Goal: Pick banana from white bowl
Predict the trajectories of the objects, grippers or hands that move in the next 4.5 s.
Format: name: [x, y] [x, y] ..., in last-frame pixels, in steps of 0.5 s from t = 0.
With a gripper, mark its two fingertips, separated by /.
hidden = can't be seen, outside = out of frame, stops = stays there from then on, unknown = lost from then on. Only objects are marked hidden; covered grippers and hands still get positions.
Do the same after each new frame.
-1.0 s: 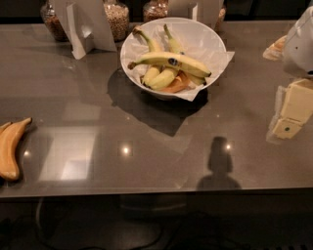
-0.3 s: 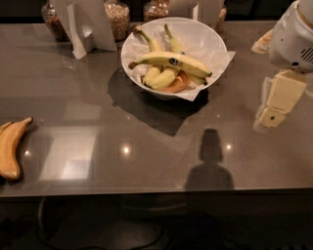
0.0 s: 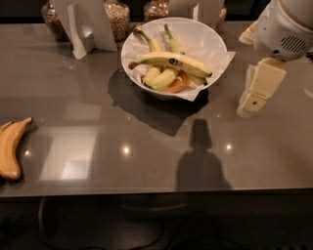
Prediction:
yellow banana with blue sticker: [170, 62] [170, 62] [170, 62] [170, 62] [170, 62] [170, 62] [171, 61] [172, 62] [176, 65] [184, 64]
robot gripper: [244, 115]/[242, 40] [220, 94]/[224, 26] [198, 82]/[209, 20] [182, 76]/[194, 31] [173, 71]/[179, 43] [168, 70]/[174, 45] [169, 68]/[173, 49] [171, 67]/[174, 52] [175, 70]/[176, 56] [181, 68]/[181, 53]

